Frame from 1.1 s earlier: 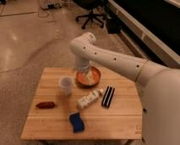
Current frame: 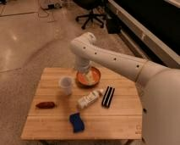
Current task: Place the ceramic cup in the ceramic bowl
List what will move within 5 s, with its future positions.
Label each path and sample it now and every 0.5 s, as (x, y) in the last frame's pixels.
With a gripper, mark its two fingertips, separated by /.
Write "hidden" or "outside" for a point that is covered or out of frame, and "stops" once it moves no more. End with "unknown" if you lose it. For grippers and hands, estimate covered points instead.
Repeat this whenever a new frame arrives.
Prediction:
translucent white cup: (66, 85) (66, 85) (66, 85) (66, 85) (66, 85) (66, 85) (67, 87) (66, 81) (76, 75) (83, 71) (84, 72)
robot's right gripper: (88, 83)/(71, 73) (88, 83)/(71, 73) (88, 83)/(71, 73) (86, 85)/(69, 76) (81, 90)/(64, 82) (78, 91)/(65, 85) (72, 88)/(68, 86) (69, 79)/(68, 79) (79, 71)/(78, 70) (87, 71)/(84, 68) (90, 76)/(82, 67)

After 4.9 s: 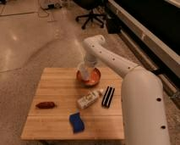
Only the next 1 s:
robot's right gripper: (90, 75)/(82, 67) (93, 80)/(82, 68) (94, 78)/(81, 67)

